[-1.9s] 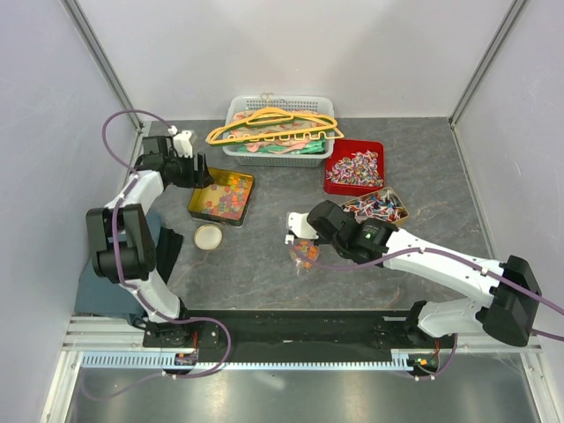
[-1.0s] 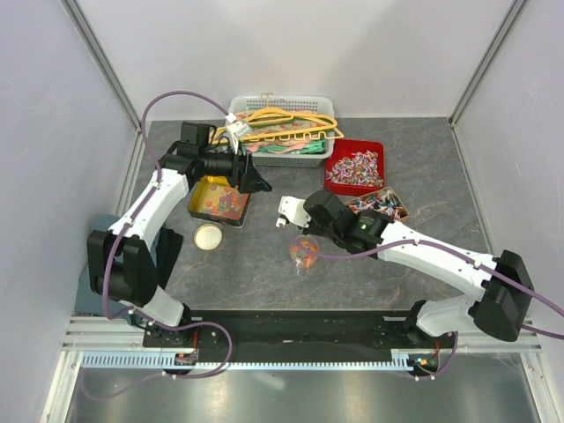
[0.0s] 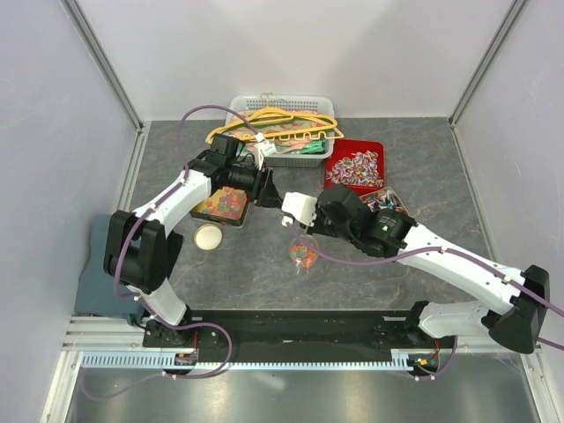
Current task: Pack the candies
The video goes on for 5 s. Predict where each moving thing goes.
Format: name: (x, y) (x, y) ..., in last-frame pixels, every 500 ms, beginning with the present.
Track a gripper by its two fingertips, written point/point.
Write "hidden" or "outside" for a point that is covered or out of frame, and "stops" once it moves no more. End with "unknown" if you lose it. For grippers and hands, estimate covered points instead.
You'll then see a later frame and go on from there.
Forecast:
gold tin of lollipops: (375, 211) (373, 214) (367, 217) (368, 216) (372, 214) (371, 215) (371, 215) (370, 215) (364, 216) (344, 214) (327, 210)
clear plastic scoop: hidden (314, 193) (380, 171) (405, 177) (421, 174) (419, 175) (418, 175) (416, 175) (413, 175) (402, 179) (391, 182)
robot's left gripper: (280, 201)/(285, 207) (273, 193)/(284, 203) (282, 190)/(298, 200) (320, 201)/(337, 213) (322, 212)/(341, 224) (328, 215)/(345, 226) (332, 211)/(350, 221) (333, 209)/(352, 220) (328, 210)/(344, 220) (305, 205)/(319, 215) (286, 192)/(298, 200)
robot's right gripper: (319, 216)/(322, 208) (341, 207)/(345, 199) (395, 198)/(403, 193) (415, 205)/(423, 201) (427, 205)/(436, 202) (425, 207)/(434, 204) (423, 207)/(433, 204) (422, 207)/(431, 203) (421, 206)/(430, 203) (412, 208)/(421, 204) (401, 212)/(409, 207)

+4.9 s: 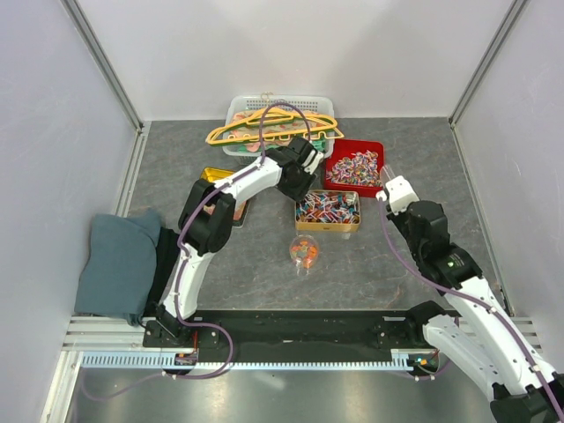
gold tin of lollipops: (328, 211) (322, 209) (319, 209) (312, 212) (305, 215) (304, 214) (304, 210) (304, 208) (304, 205) stops
robot's left gripper: (289, 195)/(301, 202) (284, 190)/(292, 195) (286, 197)/(294, 202) (285, 200)/(286, 201) (281, 200)/(283, 201) (282, 199)/(282, 199) (279, 198)/(279, 198) (282, 193)/(282, 193) (280, 193)/(280, 193) stops
robot's right gripper: (405, 210)/(413, 206) (385, 202)/(391, 196) (366, 186)/(371, 178) (359, 183)/(363, 176) (356, 187)/(358, 179) (347, 200)/(348, 192) (352, 201)/(352, 193) (344, 203)/(342, 195) (342, 203)/(339, 196) (334, 208)/(333, 200) (322, 209)/(322, 201)

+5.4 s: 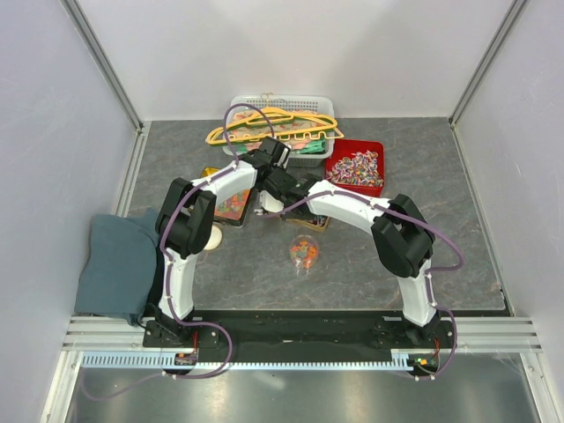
clear plastic scoop: hidden hidden hidden (308, 211) (315, 209) (322, 211) (330, 214) (336, 223) (334, 237) (332, 243) (328, 244)
robot's right gripper: (315, 212)/(315, 205) (313, 215)/(314, 208) (316, 220)/(318, 213) (314, 219)/(318, 212) (318, 211)/(322, 205) (324, 210)/(328, 204) (334, 216)/(338, 210) (348, 230)/(350, 222) (350, 243)/(351, 235) (357, 248)/(358, 240) (357, 248)/(357, 240)

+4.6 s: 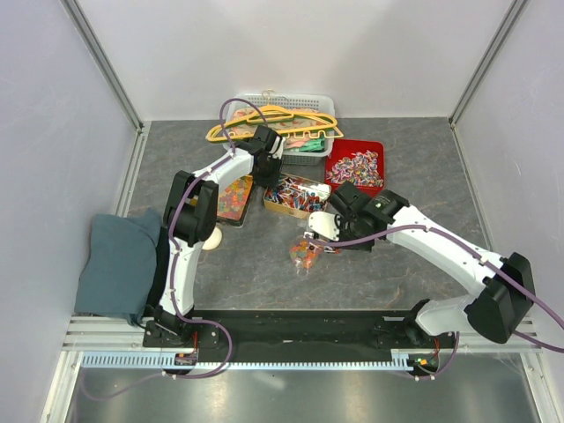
yellow tin of gummy candies: (221, 197) (221, 197) (221, 197) (221, 197) (221, 197) (221, 197) (219, 197) (218, 197) (212, 197) (203, 198) (203, 198)
clear plastic scoop: (331, 243) (328, 244) (324, 245) (322, 244) (319, 243) (317, 242) (316, 240) hidden hidden hidden hidden
robot's left gripper: (270, 189)/(276, 190) (270, 189)/(279, 190) (270, 189)/(280, 191) (269, 189)/(280, 191) (269, 188)/(281, 191) (269, 188)/(280, 191) (262, 187)/(275, 190) (258, 185)/(271, 188) (242, 185)/(260, 189) (232, 188)/(251, 195) (232, 182)/(250, 196)
robot's right gripper: (357, 249)/(358, 240) (357, 247)/(357, 239) (359, 245)/(359, 237) (357, 244)/(356, 236) (355, 240)/(354, 232) (355, 235)/(354, 227) (352, 230)/(350, 221) (351, 244)/(349, 236) (364, 210)/(365, 202) (416, 200)/(423, 195) (410, 197)/(417, 194)

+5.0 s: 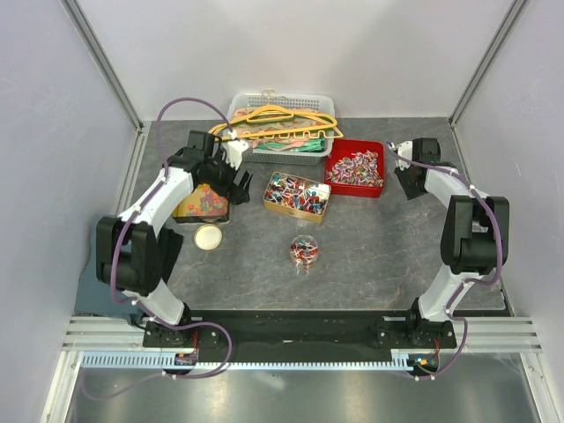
round gold jar lid: (208, 237) (205, 244) (202, 251) (201, 251) hidden (211, 248) (232, 234) (263, 215) (294, 195) (294, 198) (292, 200)
robot's left gripper: (231, 185)/(249, 200) (214, 221)/(230, 240) (209, 228)/(224, 248) (201, 256)/(211, 275) (207, 258)/(209, 262) (211, 263)/(211, 263) (235, 222)/(235, 222) (263, 189)/(263, 189) (285, 204)/(285, 204) (286, 206)/(286, 206) (287, 210)/(287, 210)
robot's right gripper: (410, 196)/(417, 193) (405, 195)/(415, 191) (411, 177)/(424, 172) (410, 168)/(425, 164) (404, 167)/(418, 162) (387, 167)/(402, 160) (353, 184)/(363, 173) (329, 204)/(332, 179) (308, 189)/(307, 158) (303, 210)/(297, 188) (297, 206)/(294, 199)

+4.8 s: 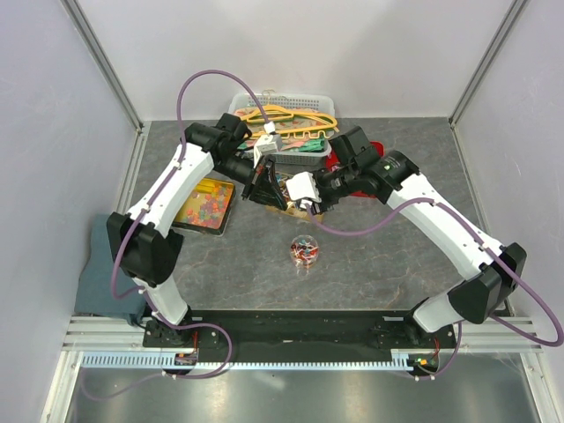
round gold jar lid: (293, 200) (290, 201) (287, 200) (288, 197) (290, 198) (289, 198) (291, 193) (294, 183) (298, 165) (301, 156) (302, 158)
robot's left gripper: (287, 207)/(287, 207) (290, 203)/(283, 219) (276, 197)/(278, 221) (276, 192)/(283, 216) (282, 193)/(285, 213) (285, 200)/(286, 207) (286, 203)/(286, 206) (290, 189)/(290, 191) (294, 170)/(295, 173) (302, 170)/(302, 171) (302, 171)/(301, 172)
robot's right gripper: (300, 209)/(295, 193) (297, 209)/(295, 205) (296, 202)/(295, 198) (288, 202)/(287, 198) (298, 197)/(298, 193) (294, 199)/(293, 195) (295, 200)/(294, 186) (313, 175)/(333, 152) (331, 167)/(353, 140) (310, 183)/(326, 149) (302, 183)/(316, 150)

